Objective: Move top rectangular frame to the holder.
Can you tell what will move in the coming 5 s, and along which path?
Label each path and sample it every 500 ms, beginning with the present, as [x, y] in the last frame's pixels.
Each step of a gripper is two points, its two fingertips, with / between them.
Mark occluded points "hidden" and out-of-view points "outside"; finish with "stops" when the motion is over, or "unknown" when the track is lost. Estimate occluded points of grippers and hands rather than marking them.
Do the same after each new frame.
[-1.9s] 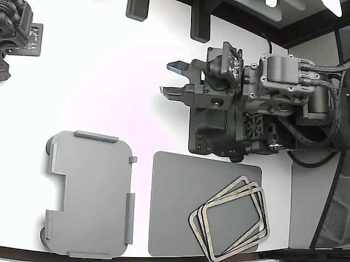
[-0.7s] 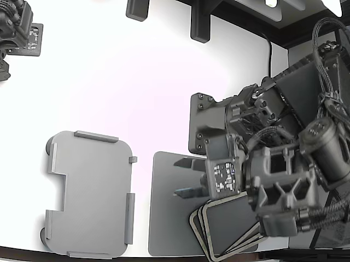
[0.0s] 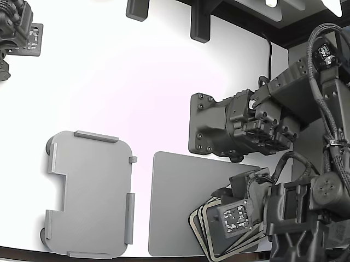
beige rectangular frame: [236, 223] [236, 223] [236, 223] [236, 223] [236, 223] [236, 223] [236, 223] [236, 224] [229, 242] [185, 241] [122, 215]
right gripper: [212, 194]/[214, 218] [216, 195]/[219, 219] [219, 200]/[222, 221] [219, 197]/[222, 218] [218, 196]/[221, 215] [218, 196]/[220, 211] [218, 198]/[219, 205] [218, 199]/[219, 204] [216, 209]/[217, 212] [194, 203]/[194, 206] [150, 185]/[149, 186]

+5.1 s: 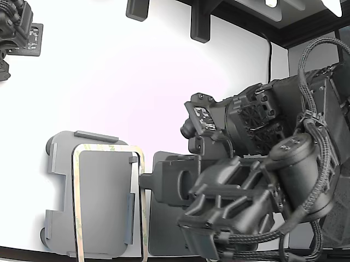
beige rectangular frame: [110, 208] [92, 204] [93, 200] [93, 196] [95, 195] [95, 194] [95, 195] [93, 194] stops
right gripper: [141, 181]/[139, 181] [124, 181]/[122, 181] [124, 178]/[122, 179] [124, 175]/[122, 175] [126, 173]/[124, 173] [125, 172]/[123, 172] [125, 173]/[123, 174] [125, 172]/[122, 174] [124, 163]/[119, 168] [136, 133]/[130, 141] [161, 72]/[155, 93]

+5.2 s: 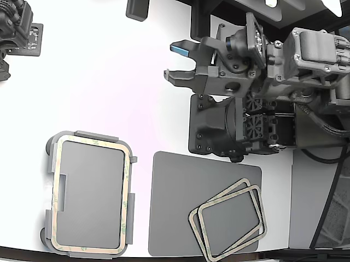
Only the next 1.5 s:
right gripper: [171, 47]/[165, 74] [167, 68]/[163, 93] [164, 71]/[160, 96] [166, 68]/[160, 93]

